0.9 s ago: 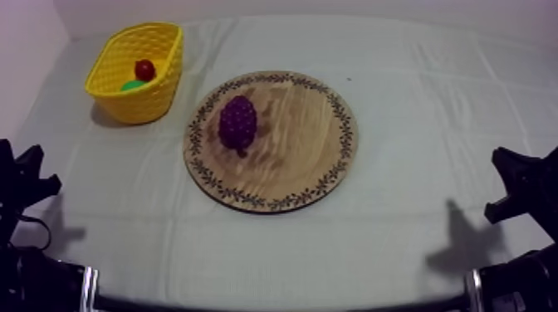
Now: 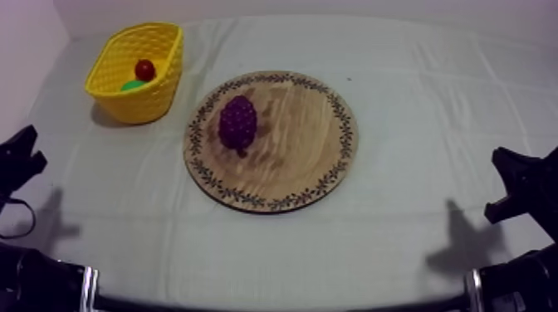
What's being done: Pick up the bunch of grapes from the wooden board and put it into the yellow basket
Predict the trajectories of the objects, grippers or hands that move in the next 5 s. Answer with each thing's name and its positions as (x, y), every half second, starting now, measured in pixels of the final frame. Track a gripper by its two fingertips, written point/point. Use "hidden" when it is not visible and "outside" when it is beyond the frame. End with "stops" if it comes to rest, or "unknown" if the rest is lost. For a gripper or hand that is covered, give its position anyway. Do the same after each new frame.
robot's left gripper: (37, 134)/(37, 134) (14, 70)/(14, 70) outside outside outside (192, 6)/(192, 6) (160, 26)/(218, 16) (163, 60)/(227, 54) (185, 95)/(246, 94) (203, 114)/(259, 115) (212, 123)/(266, 126)

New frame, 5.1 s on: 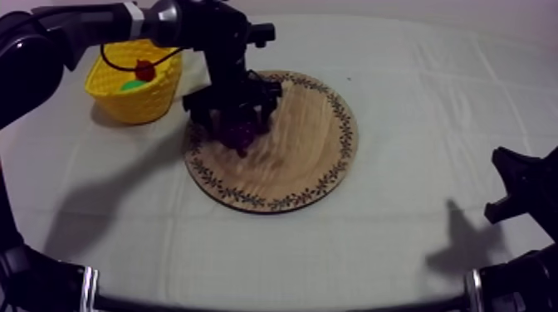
purple grape bunch: (238, 125) (239, 125) (204, 99) (165, 66) (120, 15) (121, 31) (130, 49) (145, 62) (149, 66) stops
small red toy fruit: (145, 71) (145, 71) (145, 71) (145, 71) (145, 71) (145, 71) (145, 71) (141, 69) (137, 69) (134, 70) (133, 70)
robot's left gripper: (212, 124)/(266, 127) (225, 124)/(261, 127) (217, 108)/(254, 112) (151, 68)/(190, 71) (108, 9)/(143, 5) (117, 40)/(148, 36) (128, 56)/(158, 53) (116, 59)/(161, 55) (100, 25)/(113, 21) (44, 27)/(44, 27) (20, 97)/(21, 97)

